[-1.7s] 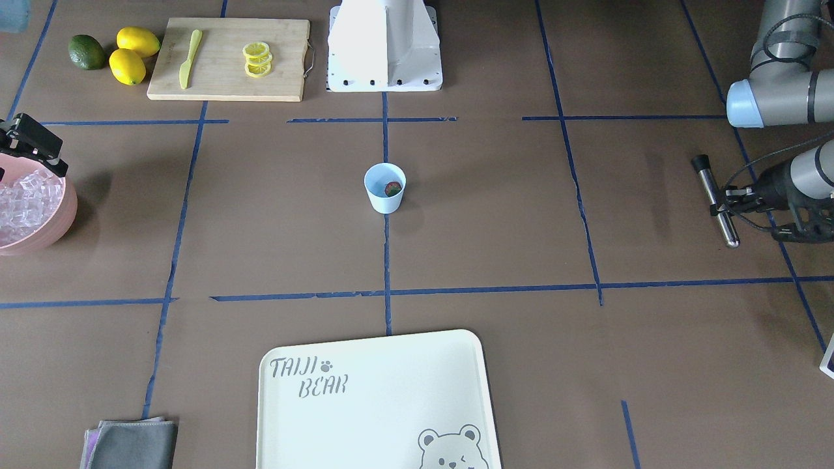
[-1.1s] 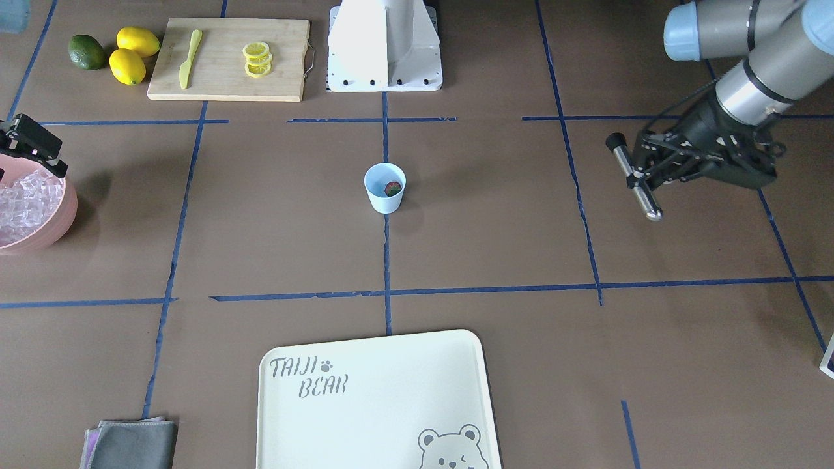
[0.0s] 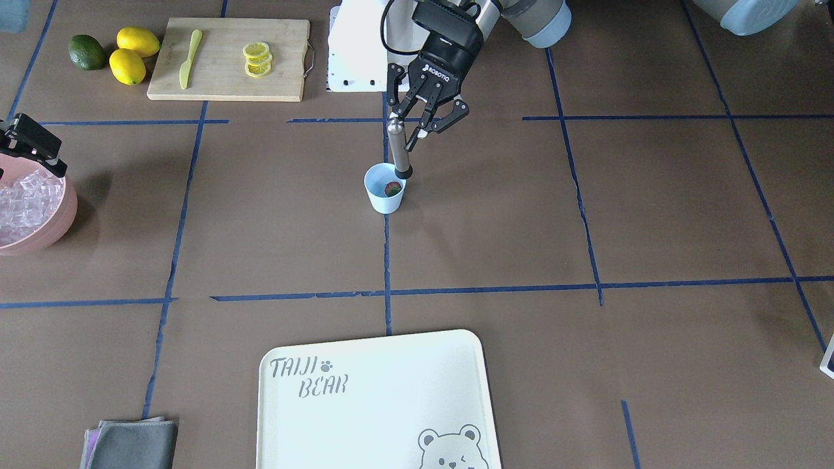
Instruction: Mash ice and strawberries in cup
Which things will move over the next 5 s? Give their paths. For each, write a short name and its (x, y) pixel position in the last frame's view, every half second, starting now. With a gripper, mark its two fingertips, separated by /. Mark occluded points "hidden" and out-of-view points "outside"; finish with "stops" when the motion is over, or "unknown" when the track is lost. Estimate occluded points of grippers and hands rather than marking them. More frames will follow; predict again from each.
steel muddler with black tip: (399, 149) (388, 151) (378, 154) (377, 154) (374, 142) (372, 129) (378, 124) (416, 140) (498, 178) (580, 216) (667, 211)
robot's left gripper: (406, 154)/(391, 145) (392, 159)/(378, 150) (382, 157)/(368, 148) (380, 158)/(367, 149) (379, 156)/(366, 148) (373, 131)/(360, 122) (376, 122)/(362, 112) (414, 144)/(398, 135) (468, 187)/(452, 180) (574, 227)/(558, 221) (698, 229)/(684, 226)
robot's right gripper: (59, 176)/outside (60, 176)/(0, 181) (60, 175)/(1, 180) (61, 175)/(2, 180) (61, 174)/(2, 180) (61, 174)/(2, 179) (65, 168)/(9, 174) (55, 169)/outside (51, 170)/outside (45, 168)/outside (33, 168)/outside

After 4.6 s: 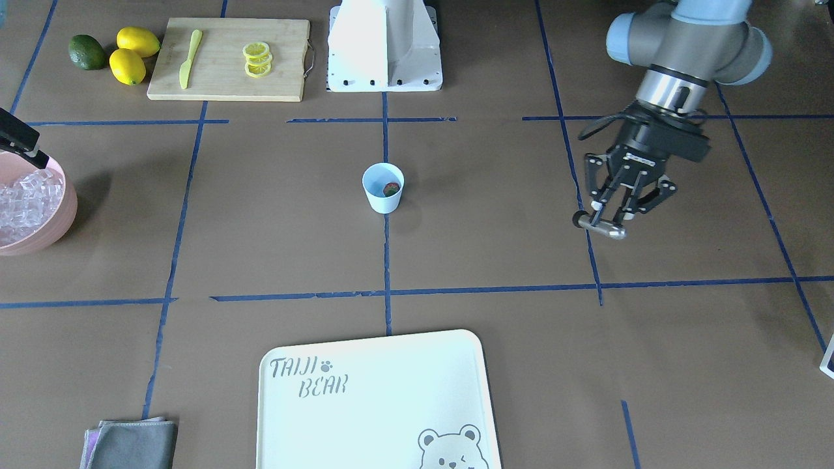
steel muddler with black tip: (599, 225) (689, 207) (729, 186) (724, 176) (703, 178) (682, 180) (672, 184) (670, 187) stops
robot's left gripper: (608, 233)/(592, 228) (718, 222)/(704, 221) (749, 193)/(735, 195) (726, 183)/(712, 185) (704, 183)/(691, 185) (686, 192)/(673, 194) (678, 199)/(665, 200) (678, 200)/(665, 201) (678, 200)/(665, 201) (677, 201)/(664, 202) (689, 200)/(654, 203)

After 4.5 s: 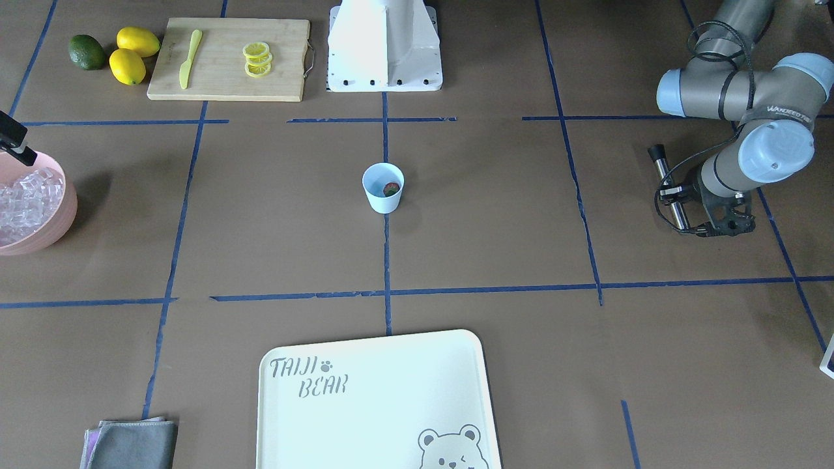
robot's left gripper: (677, 201)/(664, 202) (688, 200)/(655, 204) (697, 172)/(651, 171) (755, 139)/(707, 133) (824, 137)/(775, 129) outside/(800, 134) outside/(797, 129) outside/(799, 122) outside/(800, 100) outside/(812, 94) outside/(814, 95)
robot's right gripper: (29, 165)/outside (29, 165)/outside (22, 166)/outside outside outside outside outside outside outside outside outside

